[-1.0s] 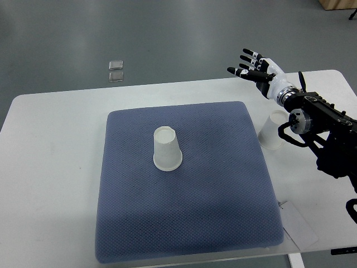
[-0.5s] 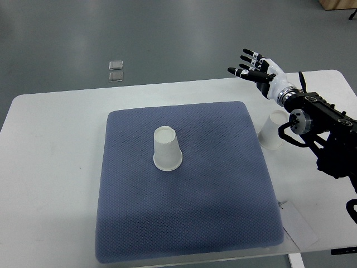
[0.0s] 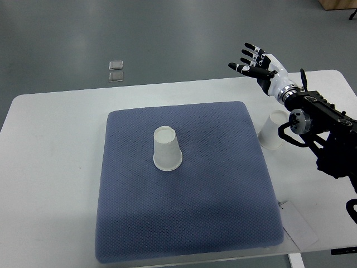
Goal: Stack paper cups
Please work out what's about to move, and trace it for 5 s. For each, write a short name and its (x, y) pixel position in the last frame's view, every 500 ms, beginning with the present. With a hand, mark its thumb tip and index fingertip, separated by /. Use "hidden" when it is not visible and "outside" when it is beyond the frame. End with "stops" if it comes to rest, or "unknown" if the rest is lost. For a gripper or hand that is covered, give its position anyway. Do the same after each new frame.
white paper cup: (273, 130) (273, 130) (273, 130) (273, 130) (273, 130) (273, 130) (273, 130) (273, 130) (256, 90) (193, 82) (163, 108)
black and white robot hand: (229, 65)/(245, 45) (229, 67)/(245, 46) (229, 76)/(241, 52) (228, 85)/(237, 58) (254, 109)/(244, 73) (274, 131)/(253, 98) (279, 137)/(257, 107) (278, 134)/(264, 117) (261, 93)/(248, 75) (202, 85)/(181, 67) (170, 110)/(146, 96)

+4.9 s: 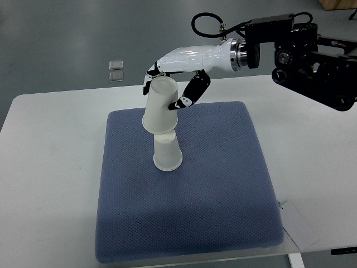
white paper cup: (161, 106) (168, 116) (165, 120) (167, 136) (167, 146) stops
black and white robot hand: (168, 108)/(144, 94) (175, 118)/(152, 106) (173, 122)/(150, 110) (178, 125)/(149, 110) (202, 115)/(180, 92) (243, 84)/(245, 61) (248, 85)/(254, 67) (243, 85)/(249, 68) (239, 84)/(245, 67) (240, 90)/(243, 68) (242, 89)/(244, 68)

